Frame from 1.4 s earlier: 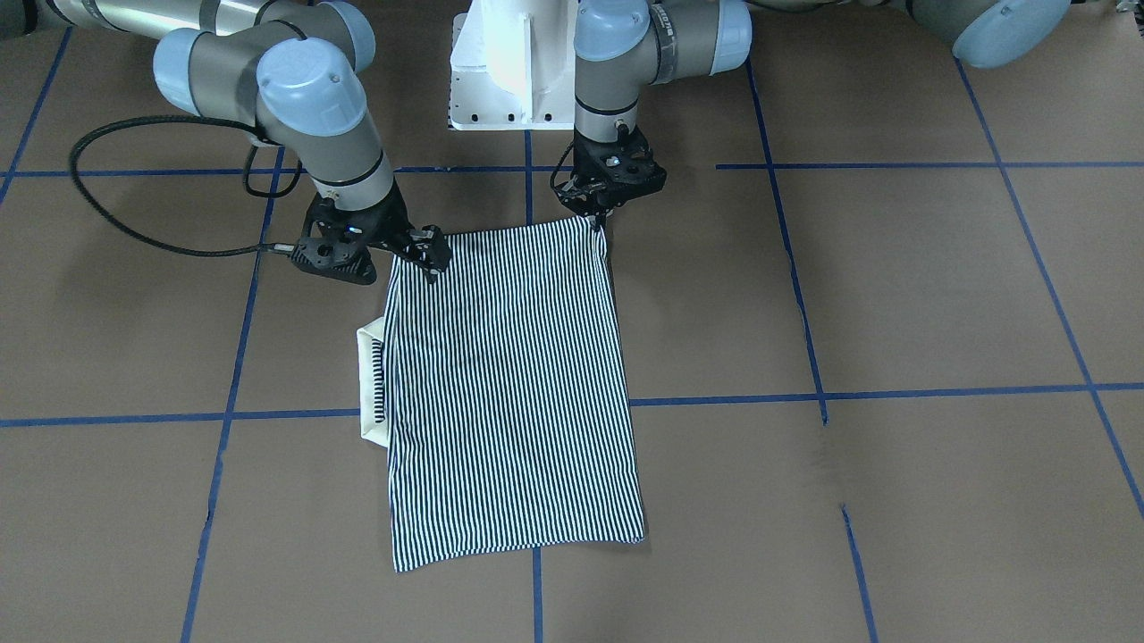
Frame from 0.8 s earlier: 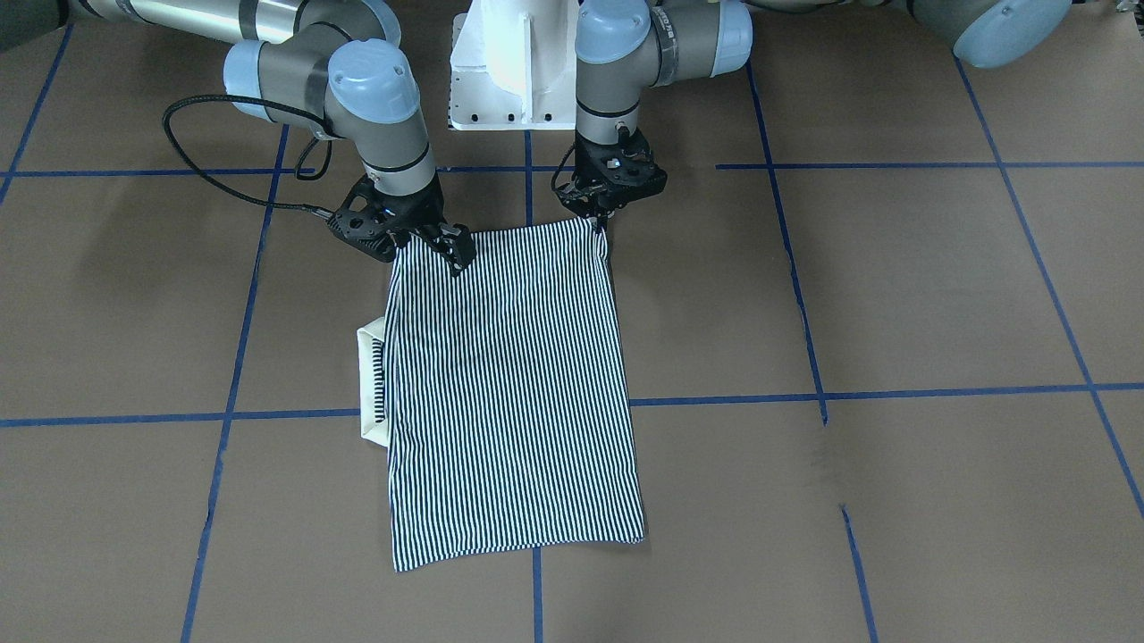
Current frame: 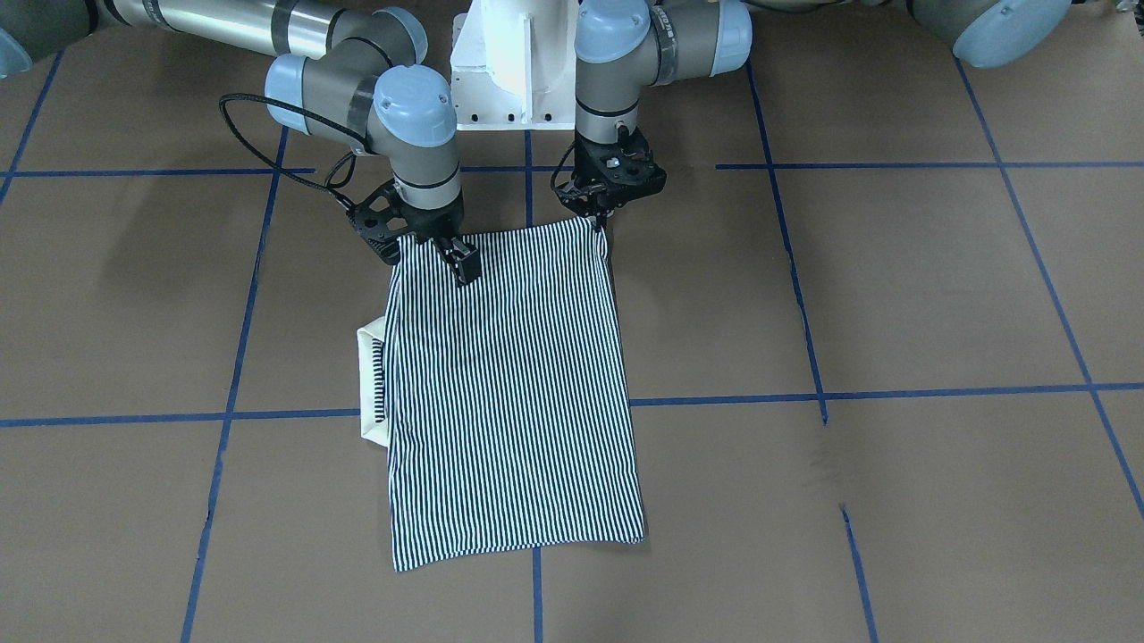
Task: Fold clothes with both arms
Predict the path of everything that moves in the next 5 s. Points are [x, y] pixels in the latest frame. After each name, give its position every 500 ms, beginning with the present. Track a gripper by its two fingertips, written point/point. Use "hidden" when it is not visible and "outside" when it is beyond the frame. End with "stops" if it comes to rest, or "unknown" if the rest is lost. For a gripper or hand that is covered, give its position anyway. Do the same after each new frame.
robot's right gripper: [462, 283]/[426, 244] [461, 277]/[426, 238] [459, 283]/[425, 243] [461, 277]/[435, 245] [450, 264]/[446, 259] [460, 275]/[435, 245] [461, 279]/[427, 237] [459, 278]/[428, 240] [460, 276]/[432, 242] [461, 275]/[435, 244] [452, 264]/[449, 260]

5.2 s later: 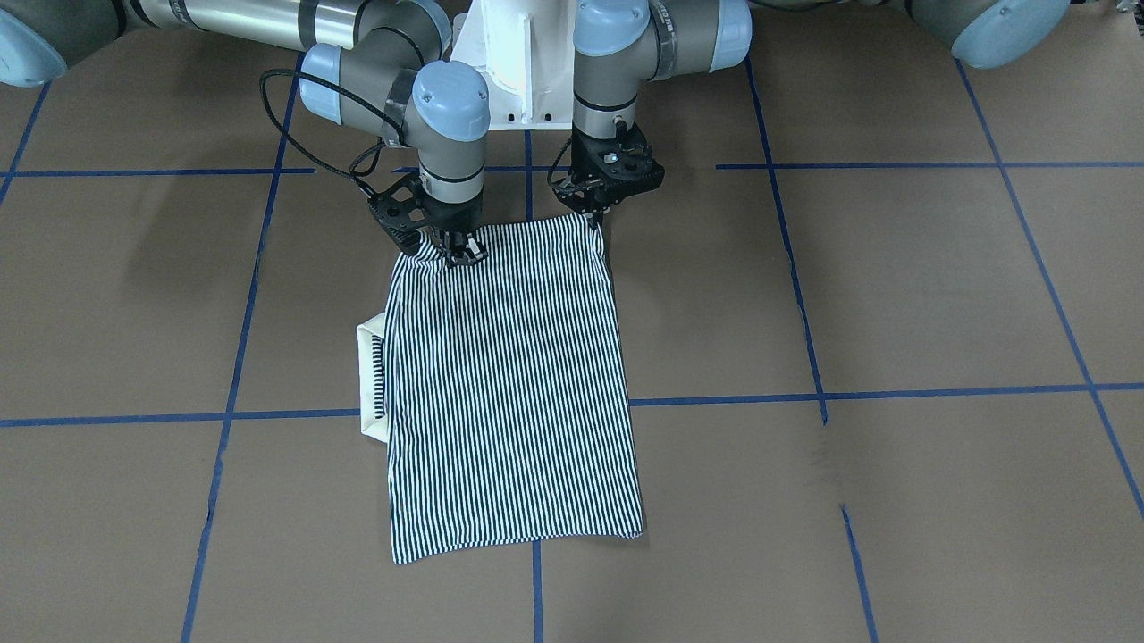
striped shirt with white collar: [508, 393] [513, 360] [519, 328] [521, 326] [523, 335] [523, 352] [522, 376] [520, 400] stops
robot's left gripper: [594, 229]/[593, 229] [590, 221]/[589, 221] [585, 171]/[584, 171] [589, 155]/[588, 155] [598, 195]/[597, 195] [615, 238]/[614, 239] [664, 369]/[657, 371] [720, 403]/[672, 418] [675, 374]/[614, 391] [597, 359]/[536, 373] [574, 366]/[513, 381]
robot's right gripper: [453, 264]/[451, 261] [455, 252]/[453, 250] [464, 210]/[462, 208] [476, 203]/[473, 202] [473, 247]/[471, 246] [477, 291]/[475, 289] [483, 422]/[475, 418] [462, 496]/[417, 472] [420, 518]/[352, 492] [389, 527]/[316, 503] [384, 528]/[312, 505]

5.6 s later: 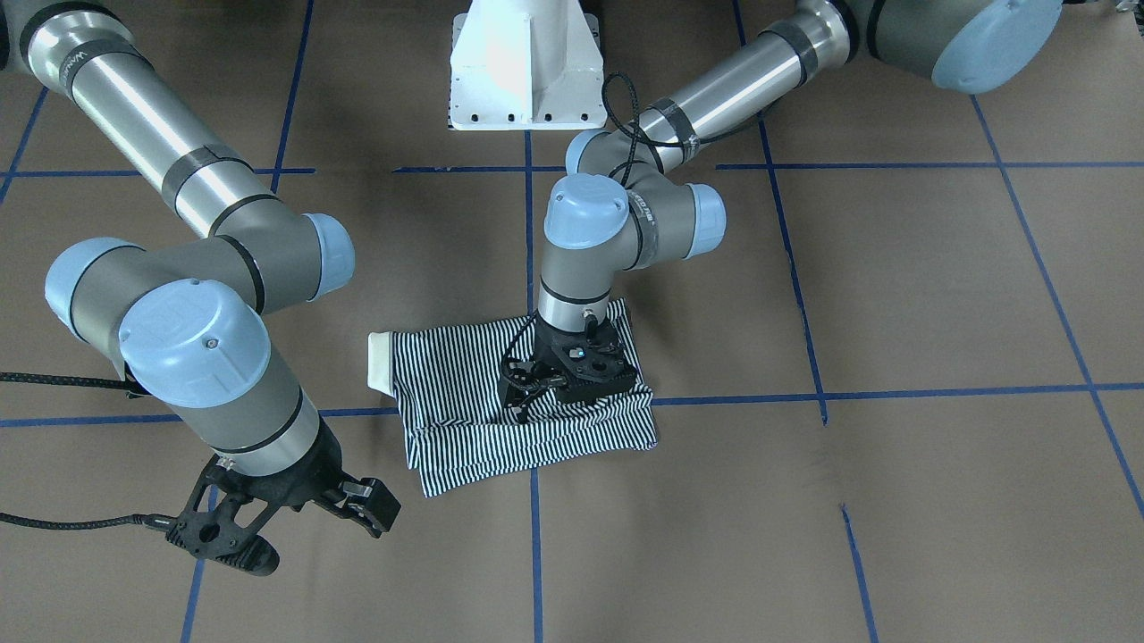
robot's left gripper: [583, 410]/[520, 423] [627, 479]/[559, 489] [673, 517]/[599, 524] [851, 462]/[773, 460] [1113, 413]/[1020, 401] outside outside outside stops
robot's right gripper: [379, 529]/[307, 505] [377, 529]/[304, 507] [350, 522]/[273, 505] [139, 485]/[52, 485] outside outside outside outside outside stops

